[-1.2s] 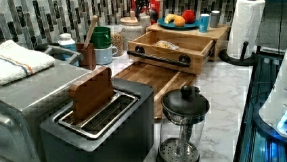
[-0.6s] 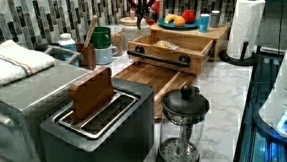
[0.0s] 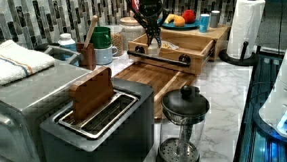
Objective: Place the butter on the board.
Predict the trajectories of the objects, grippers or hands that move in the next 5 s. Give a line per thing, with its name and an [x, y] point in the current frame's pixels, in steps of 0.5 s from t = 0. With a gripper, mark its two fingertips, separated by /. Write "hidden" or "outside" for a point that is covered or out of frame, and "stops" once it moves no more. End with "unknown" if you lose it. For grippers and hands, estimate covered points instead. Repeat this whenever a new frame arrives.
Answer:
white butter stick: [154, 48] [151, 61] [147, 70] [144, 78] [145, 86] [145, 89] hidden hidden hidden hidden hidden
black robot gripper: [149, 47]/[160, 47] [146, 59]/[156, 61] [141, 68]/[151, 70] [138, 77]/[148, 79] [139, 85]/[149, 87] [138, 88]/[148, 90] [140, 90]/[164, 95] [138, 90]/[168, 95] [137, 90]/[167, 96] [135, 90]/[164, 96] [135, 90]/[164, 96]

